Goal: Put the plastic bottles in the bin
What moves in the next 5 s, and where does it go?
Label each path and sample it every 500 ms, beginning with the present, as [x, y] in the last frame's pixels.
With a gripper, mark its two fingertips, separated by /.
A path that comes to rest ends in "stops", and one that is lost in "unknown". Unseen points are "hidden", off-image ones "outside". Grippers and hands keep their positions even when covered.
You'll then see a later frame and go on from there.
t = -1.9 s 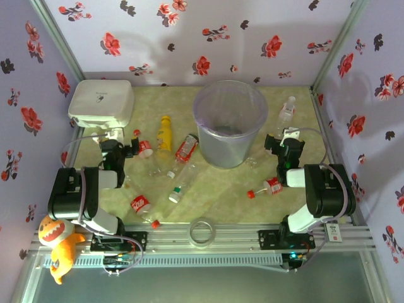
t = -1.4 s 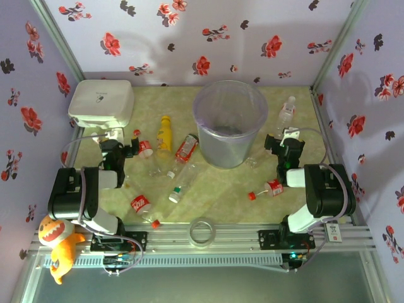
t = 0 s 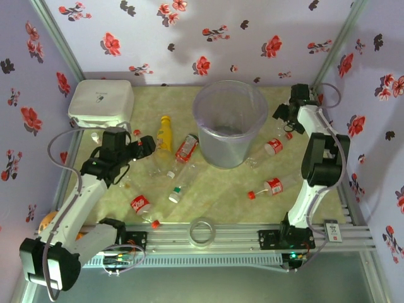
clear bottle with white cap: [285, 116] [285, 116] [284, 116] [288, 109] [267, 84] [241, 75] [225, 106] [226, 113] [226, 123] [227, 133] [227, 133]
robot's left gripper: [127, 148]/[147, 140] [152, 127]/[166, 118] [183, 110]/[194, 104] [192, 109]/[200, 104] [194, 108]/[200, 105] stops
robot's right gripper: [280, 119]/[297, 128] [277, 118]/[292, 126] [277, 120]/[288, 126] [282, 113]/[290, 117] [287, 72]/[299, 75] [226, 92]/[237, 90] [225, 123]/[234, 120] [225, 124]/[238, 121] [224, 124]/[241, 120] [234, 112]/[251, 110] [287, 122]/[304, 129]

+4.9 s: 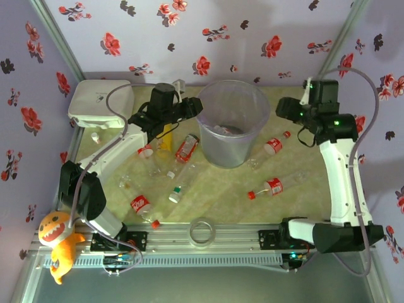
cola bottle with red cap: [268, 151] [268, 152] [268, 152] [269, 153] [280, 143] [294, 115] [281, 92] [244, 92] [231, 101] [225, 116] [225, 121]
robot's right gripper: [282, 108]/[300, 113] [278, 137]/[293, 145] [271, 140]/[284, 150] [270, 143]/[281, 152] [279, 134]/[289, 141] [311, 103]/[324, 110] [277, 73]/[291, 76] [235, 79]/[248, 79] [221, 89]/[232, 89] [216, 113]/[228, 112] [212, 114]/[230, 113]

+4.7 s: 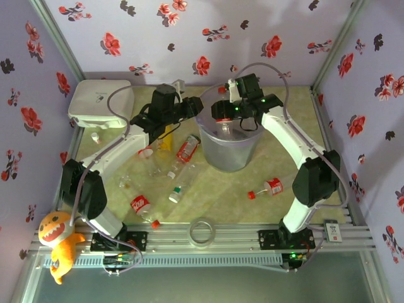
cola bottle with red cap: [280, 184] [280, 184] [280, 184] [280, 184] [280, 184] [280, 184] [279, 183] [278, 182] [277, 180] [284, 167] [296, 126]
robot's right gripper: [214, 114]/[228, 113] [212, 112]/[231, 111] [224, 96]/[243, 95] [230, 102]/[246, 102] [283, 130]/[300, 138] [278, 170]/[295, 185] [283, 168]/[297, 184] [281, 169]/[292, 184] [283, 171]/[291, 181] [287, 162]/[293, 170] [313, 117]/[322, 124]

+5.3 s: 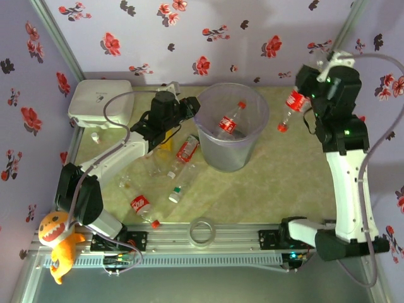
translucent bin with purple liner: [230, 126] [230, 126] [230, 126] [231, 125] [232, 124] [232, 124] [236, 125] stops
cola bottle with red cap: [302, 90] [260, 77] [239, 93] [239, 111] [245, 123] [246, 125] [250, 127] [253, 128] stops
robot's left gripper: [192, 102]/[195, 100] [192, 102]/[196, 100] [192, 102]/[196, 100] [192, 103]/[196, 100] [192, 103]/[196, 100] [192, 103]/[196, 100] [200, 100]/[204, 98] [204, 101]/[210, 98] [197, 104]/[213, 98] [129, 115]/[150, 103] [120, 186]/[138, 171]
robot's right gripper: [307, 69]/[318, 73] [242, 51]/[254, 48] [227, 82]/[236, 78] [224, 101]/[235, 98] [221, 96]/[240, 91] [241, 91]/[259, 89] [277, 99]/[295, 106] [271, 109]/[286, 117] [270, 110]/[283, 118] [272, 100]/[290, 108] [279, 103]/[301, 110]

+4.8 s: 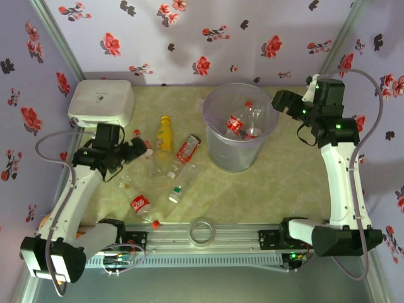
cola bottle with red cap: [138, 201] [138, 199] [139, 198] [139, 180] [137, 148] [159, 126] [170, 112] [174, 107] [202, 81] [227, 86] [230, 102]
robot's left gripper: [118, 161]/[138, 147] [121, 193]/[138, 178] [125, 193]/[135, 183] [123, 182]/[130, 175] [121, 140]/[127, 134] [151, 113]/[156, 108] [162, 95]/[166, 90] [162, 94]/[166, 88] [128, 96]/[135, 80] [136, 143]/[147, 128] [137, 152]/[149, 140]
robot's right gripper: [278, 99]/[298, 107] [279, 104]/[301, 111] [279, 109]/[301, 115] [279, 110]/[300, 116] [267, 99]/[287, 102] [208, 105]/[225, 101] [171, 125]/[185, 121] [171, 124]/[181, 121] [182, 106]/[192, 104] [236, 88]/[246, 88] [226, 114]/[234, 115]

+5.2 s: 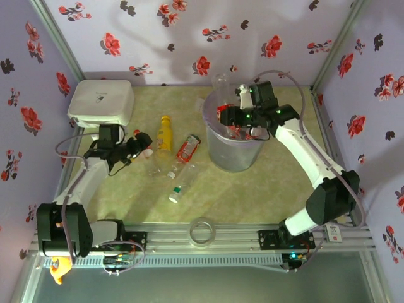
cola bottle with red cap: [225, 108] [226, 119] [227, 131] [227, 136] stops
cola bottle with red cap: [146, 154] [146, 154] [146, 154] [146, 153] [146, 151] [145, 141] [150, 122] [173, 110] [174, 106] [206, 77] [237, 81]
robot's left gripper: [135, 153]/[148, 141] [136, 157]/[149, 145] [133, 156]/[146, 144] [134, 149]/[146, 142] [136, 144]/[145, 139] [130, 133]/[139, 128] [143, 113]/[151, 107] [163, 103]/[168, 97] [163, 101]/[170, 93] [147, 108]/[156, 98] [187, 116]/[199, 109]
robot's right gripper: [222, 119]/[231, 120] [224, 111]/[238, 110] [224, 113]/[234, 113] [239, 121]/[256, 121] [245, 129]/[263, 129] [241, 120]/[259, 120] [190, 120]/[205, 116] [168, 123]/[182, 121] [169, 121]/[178, 120] [197, 93]/[205, 93] [229, 96]/[238, 96]

